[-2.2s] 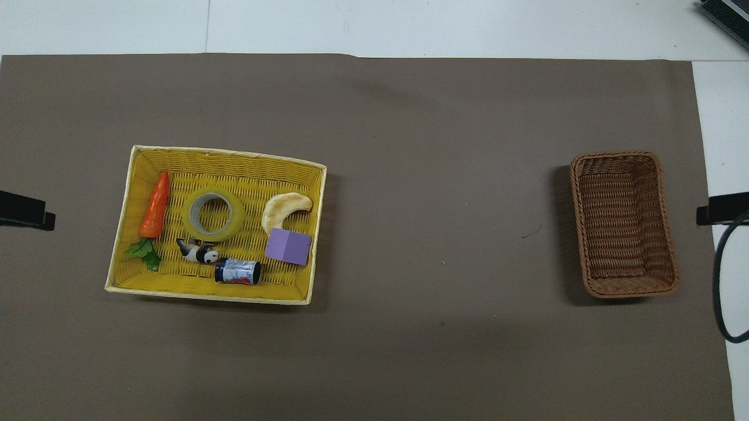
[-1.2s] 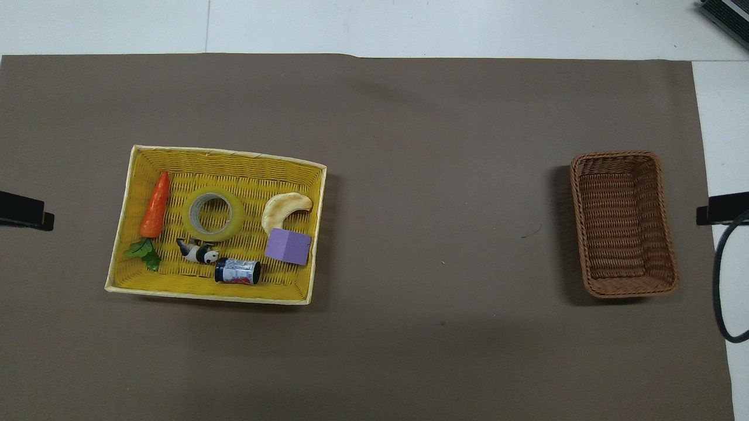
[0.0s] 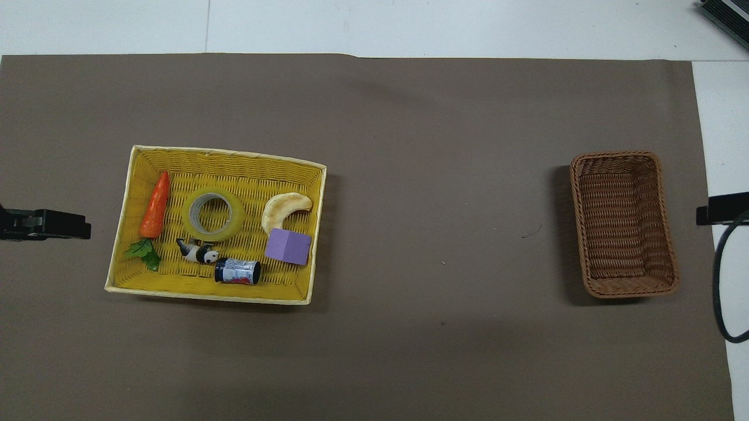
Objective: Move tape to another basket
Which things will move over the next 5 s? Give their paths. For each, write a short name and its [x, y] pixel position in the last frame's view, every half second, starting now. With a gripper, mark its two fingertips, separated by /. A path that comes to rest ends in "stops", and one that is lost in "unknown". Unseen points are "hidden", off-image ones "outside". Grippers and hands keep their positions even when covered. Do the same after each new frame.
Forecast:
yellow tape roll: [214, 214] [214, 214] [214, 214] [215, 216] [217, 220] [208, 214] [195, 206] [216, 210] [300, 230] [394, 242] [485, 240]
robot's left gripper: [82, 229]/[18, 232] [119, 223]/[58, 227] [150, 213]/[98, 217] [201, 218]/[164, 219] [204, 221]/[189, 221] [201, 221]/[192, 221] [174, 205]/[163, 205] [183, 208]/[170, 210] [277, 238]/[264, 241] [378, 257]/[365, 260] [465, 248]/[453, 253]
robot's right gripper: outside/[704, 216] outside/[704, 216] outside/[704, 216] outside/[704, 216] outside/[704, 216] outside/[704, 216] outside/[704, 216] outside/[704, 216] outside/[703, 216] [719, 230]/[656, 228] [622, 248]/[573, 255]

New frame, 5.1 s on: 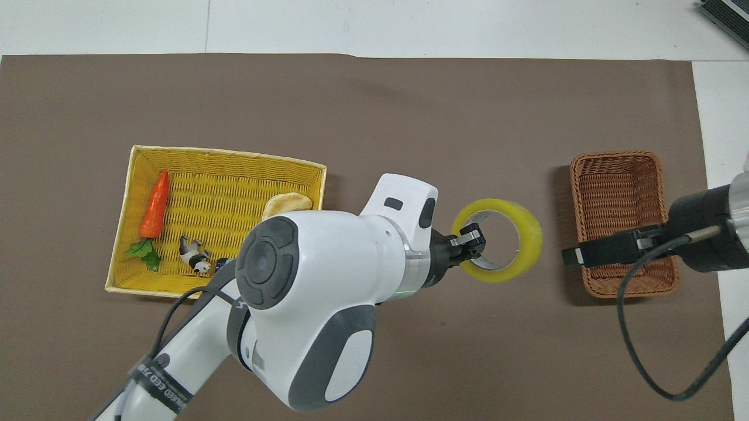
yellow tape roll: [496, 240] [545, 248] [565, 243] [587, 235] [636, 224] [680, 216] [639, 217] [620, 223] [616, 228] stops
robot's left gripper: [473, 248]/[462, 254] [531, 258]/[520, 265] [542, 251]/[529, 259] [521, 204]/[476, 239] [411, 163]/[366, 198] [281, 157]/[233, 178] [225, 168]/[175, 180] [214, 167]/[161, 177] [145, 170]/[87, 173] [78, 203]/[14, 201] [59, 211]/outside
robot's right gripper: [618, 249]/[570, 257] [595, 232]/[554, 246] [577, 236]/[559, 243] [578, 235]/[578, 235] [657, 226]/[657, 226] [686, 217]/[686, 217] [635, 212]/[635, 212] [628, 226]/[621, 227] [646, 202]/[617, 207] [693, 153]/[648, 163] [735, 200]/[680, 191]

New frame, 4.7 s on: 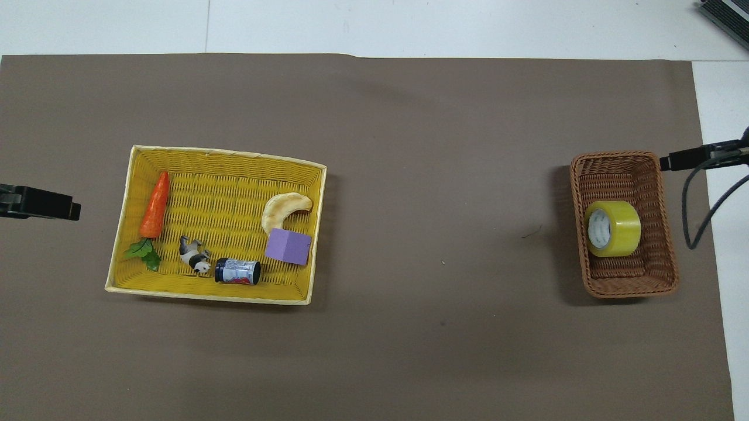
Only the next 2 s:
robot's left gripper: [71, 210]/[5, 207] [50, 211]/outside stops
robot's right gripper: [716, 158]/[666, 164] [717, 212]/[661, 198] [678, 209]/[618, 195] outside/[708, 201] outside/[723, 215]

